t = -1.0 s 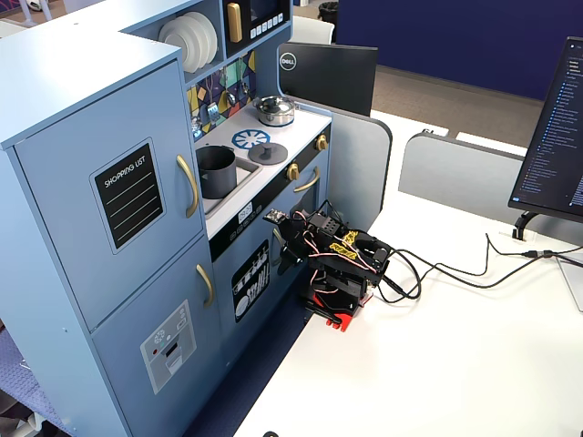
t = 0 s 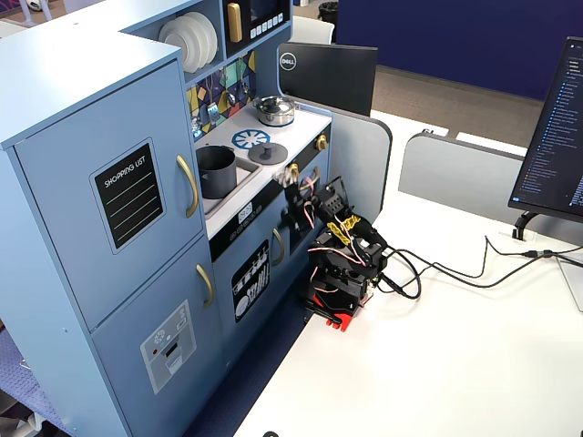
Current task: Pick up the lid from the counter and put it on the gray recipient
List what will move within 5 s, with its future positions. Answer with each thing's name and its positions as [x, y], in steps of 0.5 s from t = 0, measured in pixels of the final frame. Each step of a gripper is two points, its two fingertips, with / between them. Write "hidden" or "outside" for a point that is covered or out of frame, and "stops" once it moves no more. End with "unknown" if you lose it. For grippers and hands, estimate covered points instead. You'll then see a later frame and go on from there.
gray lid with knob: [268, 153] [268, 153] [268, 153] [268, 153] [268, 153] [268, 153] [267, 151] [258, 135] [230, 135] [217, 144] [214, 150]
black robot gripper: [295, 231]/[297, 229] [275, 169]/[278, 168] [269, 155]/[280, 156] [261, 153]/[275, 151] [254, 151]/[270, 146] [253, 150]/[267, 145] [256, 147]/[265, 144] [252, 132]/[258, 129] [223, 132]/[230, 127] [209, 141]/[214, 136] [205, 147]/[211, 142]

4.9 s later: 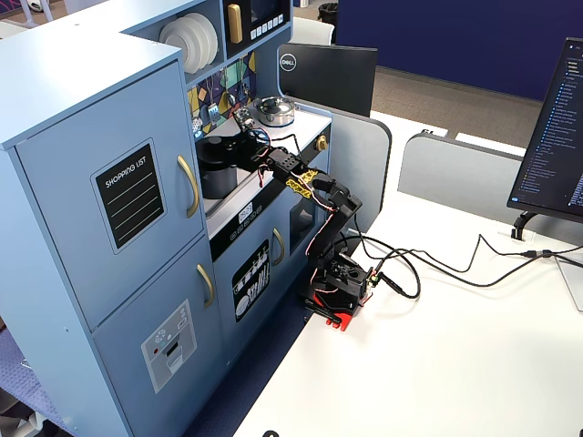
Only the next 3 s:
black robot gripper: [206, 146]/[211, 140] [203, 153]/[210, 147] [201, 157]/[217, 147] [235, 191]/[246, 182] [261, 223]/[268, 216] [273, 252]/[277, 248] [280, 269]/[282, 267]

